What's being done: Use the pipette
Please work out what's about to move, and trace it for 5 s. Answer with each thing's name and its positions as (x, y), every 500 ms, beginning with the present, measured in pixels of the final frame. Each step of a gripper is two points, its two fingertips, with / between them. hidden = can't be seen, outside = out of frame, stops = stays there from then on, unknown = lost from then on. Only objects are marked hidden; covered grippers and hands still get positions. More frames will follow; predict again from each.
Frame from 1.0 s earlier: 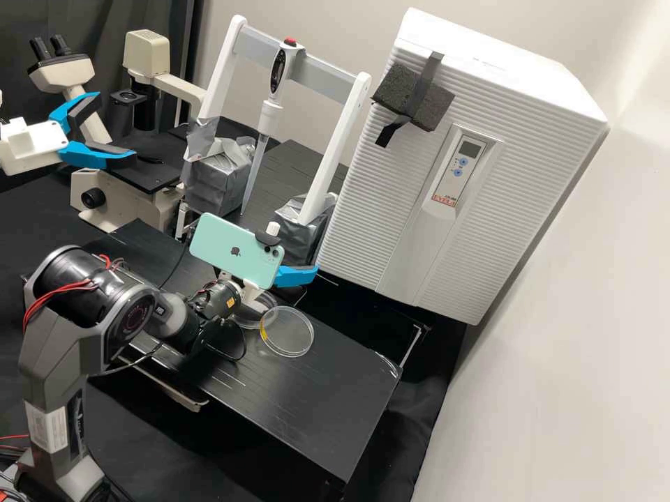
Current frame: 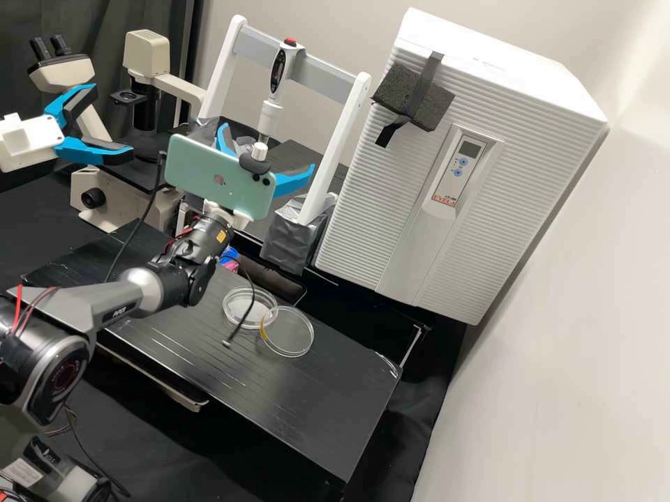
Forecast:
robot's left gripper: (115, 152)/(84, 94) (117, 155)/(86, 98) (118, 155)/(85, 99) (120, 159)/(87, 103) (121, 160)/(88, 104) (121, 160)/(88, 104) (121, 160)/(88, 105) (121, 160)/(88, 105) (121, 160)/(88, 105) (120, 158)/(87, 105) (139, 204)/(117, 150)
robot's right gripper: (311, 172)/(231, 132) (307, 122)/(225, 86) (310, 112)/(233, 84) (290, 104)/(266, 96) (290, 107)/(266, 99) (290, 109)/(266, 100) (289, 112)/(265, 104) (289, 113)/(266, 104) (285, 110)/(261, 102) (285, 101)/(260, 92) (288, 107)/(264, 95)

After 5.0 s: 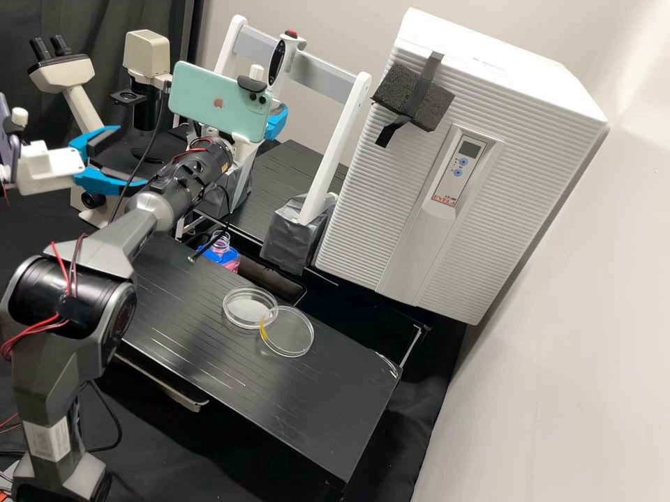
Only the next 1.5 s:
white pipette with red button: (266, 110) (262, 113) (248, 129) (255, 129)
robot's left gripper: (132, 184)/(109, 135) (144, 219)/(120, 166) (147, 246)/(128, 189) (147, 254)/(126, 197)
robot's right gripper: (285, 107)/(261, 96) (283, 111)/(259, 98) (268, 127)/(244, 113) (273, 128)/(250, 115)

